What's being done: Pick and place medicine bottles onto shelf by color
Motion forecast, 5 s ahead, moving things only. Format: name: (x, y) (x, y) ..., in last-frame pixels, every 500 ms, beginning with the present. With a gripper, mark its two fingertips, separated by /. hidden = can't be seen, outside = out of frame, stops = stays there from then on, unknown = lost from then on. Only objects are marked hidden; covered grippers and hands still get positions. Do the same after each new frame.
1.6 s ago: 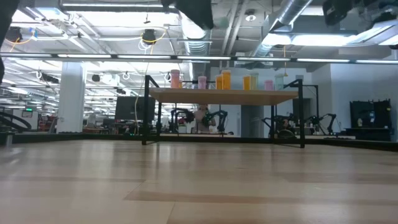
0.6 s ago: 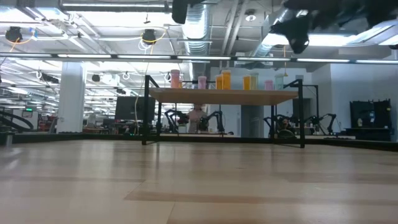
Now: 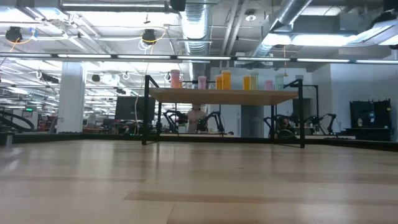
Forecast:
translucent green medicine bottle: hidden hidden hidden hidden hidden hidden hidden hidden (252, 2) (245, 17) (243, 30)
robot's left gripper: outside outside outside outside outside outside outside outside (232, 4)/outside (218, 2)/outside (224, 8)/outside
robot's right gripper: outside outside outside/(244, 6) outside outside outside outside outside outside (242, 19)/(241, 26) (242, 34)/(241, 39)

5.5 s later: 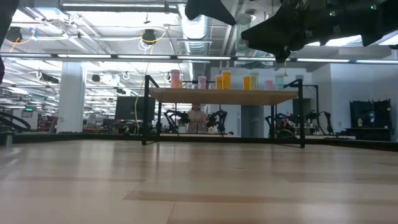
translucent green medicine bottle: (243, 33) (242, 30) (241, 29) (241, 29) (241, 30) (236, 36) (215, 57) (205, 67) (203, 77) stops
robot's left gripper: (234, 25)/(251, 3) (234, 38)/(251, 19) (234, 37)/(250, 19) (238, 32)/(247, 21) (239, 30)/(246, 22) (235, 35)/(241, 28) (214, 56)/(220, 53) (200, 66)/(206, 65) (199, 77)/(205, 76) (202, 76)/(209, 74) (200, 76)/(210, 74)
robot's right gripper: (243, 36)/(242, 42) (241, 29)/(240, 35) (242, 31)/(241, 37) (242, 31)/(241, 37) (242, 30)/(240, 39) (244, 39)/(241, 51) (248, 47)/(245, 58) stops

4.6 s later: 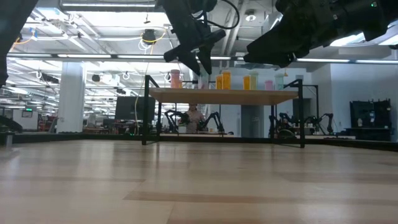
robot's left gripper: (202, 76)/(209, 74) (201, 76)/(210, 74) (199, 58)/(210, 54) outside outside outside (136, 0)/(136, 0) (109, 22)/(109, 22) (104, 39)/(104, 39) (95, 43)/(95, 43) (88, 54)/(88, 54)
robot's right gripper: (248, 49)/(245, 59) (249, 51)/(246, 61) (252, 58)/(248, 67) (274, 24)/(263, 35) outside/(292, 3) (318, 13)/(306, 27) (308, 34)/(301, 44) (322, 21)/(313, 32) (307, 46)/(306, 49) (306, 65)/(306, 65) (306, 66)/(306, 66)

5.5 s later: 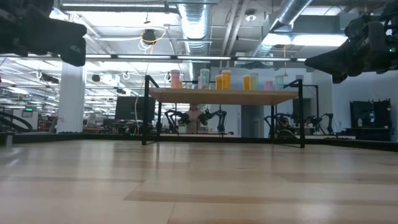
robot's left gripper: (84, 33)/(84, 33) (75, 25)/(75, 25) (72, 27)/(72, 27) (57, 8)/(57, 8) (73, 33)/(73, 33) stops

